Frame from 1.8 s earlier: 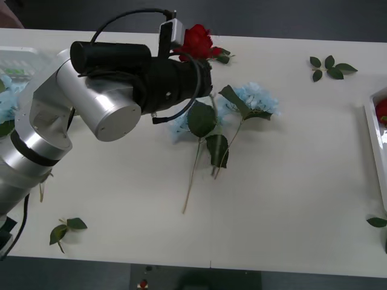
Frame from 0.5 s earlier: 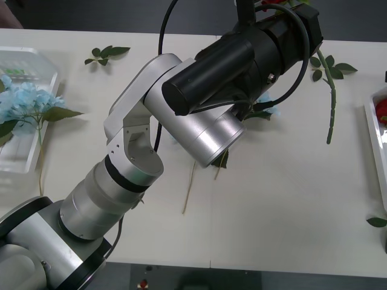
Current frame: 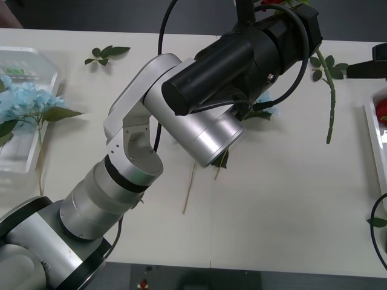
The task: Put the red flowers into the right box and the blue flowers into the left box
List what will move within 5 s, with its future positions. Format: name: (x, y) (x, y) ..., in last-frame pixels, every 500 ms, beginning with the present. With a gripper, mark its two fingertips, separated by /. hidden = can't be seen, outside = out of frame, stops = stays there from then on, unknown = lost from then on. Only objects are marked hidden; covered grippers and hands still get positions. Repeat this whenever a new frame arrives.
red rose: (304, 51) (303, 51) (301, 51) (300, 53) (324, 46) (362, 20) hidden hidden hidden hidden hidden
left gripper: (313, 33)/(320, 39) (313, 32)/(320, 38) (313, 32)/(319, 38) (307, 35)/(323, 16) (301, 37)/(326, 13) (267, 52)/(284, 37) (209, 75)/(216, 68) (166, 106)/(167, 103) (163, 142)/(163, 141) (180, 154)/(181, 155) (194, 147)/(195, 146)
right gripper: (346, 73)/(348, 71) (324, 78)/(329, 73) (308, 81)/(312, 77) (310, 77)/(314, 75) (333, 70)/(336, 67) outside outside outside outside outside outside

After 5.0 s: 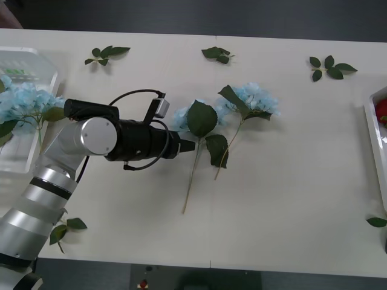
blue hydrangea with broad leaves: (198, 141) (198, 141) (198, 141) (198, 141) (197, 140) (196, 139) (196, 137) (196, 132) (155, 106) (79, 75) (2, 83)
left gripper: (194, 147)/(195, 146) (206, 147)/(208, 146) (207, 148)/(213, 146) (198, 148)/(209, 150) (191, 147)/(203, 152) (188, 144)/(200, 152) (189, 142)/(199, 149) (191, 140)/(197, 145) (149, 116)/(154, 119) (91, 85)/(99, 86) outside
right gripper: outside outside (345, 107)/(346, 105) (314, 114)/(316, 111) (271, 118)/(275, 117) (243, 119)/(250, 120) (234, 123)/(243, 126) (231, 129)/(240, 132) (234, 132)/(242, 135) (241, 133)/(245, 135) (245, 129)/(248, 131)

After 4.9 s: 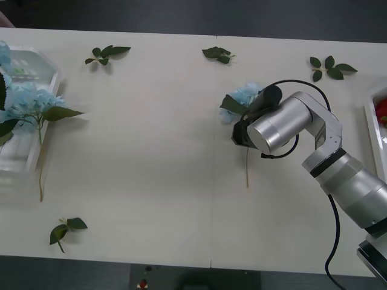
blue hydrangea with broad leaves: (2, 82) (2, 89) (1, 96) (1, 100) hidden hidden hidden (1, 100) stops
blue hydrangea with pointed leaves: (247, 120) (256, 93) (264, 65) (273, 39) (284, 15) (258, 9) (236, 9) (232, 9) (232, 8) (228, 7) (152, 8)
left gripper: outside outside outside outside (72, 86)/(73, 83) (151, 74)/(152, 69) (211, 71)/(214, 67) (245, 75)/(251, 71) (248, 71)/(251, 69) (246, 70)/(248, 68) (171, 67)/(172, 66)
right gripper: (243, 134)/(247, 135) (253, 112)/(255, 112) (263, 91)/(264, 89) (271, 66)/(272, 64) (277, 36)/(278, 34) (249, 3)/(249, 1) (224, 13)/(225, 11) (221, 14)/(221, 12) (221, 14)/(221, 12) (221, 17)/(222, 8) (223, 17)/(225, 4)

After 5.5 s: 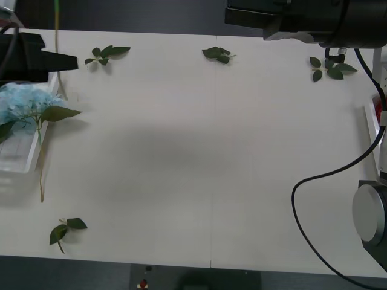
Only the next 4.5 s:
blue hydrangea with pointed leaves: (57, 9) hidden (2, 110) (2, 112) (2, 112) (2, 112) (2, 112) hidden hidden hidden
left gripper: (77, 64)/(78, 62) outside outside outside outside outside outside (65, 96)/(87, 116) (93, 100)/(113, 126) (120, 104)/(139, 136)
right gripper: (225, 16)/(228, 1) (255, 19)/(261, 4) (287, 39)/(299, 39) (318, 68)/(327, 100) (352, 71)/(360, 113) (366, 72)/(373, 117) stops

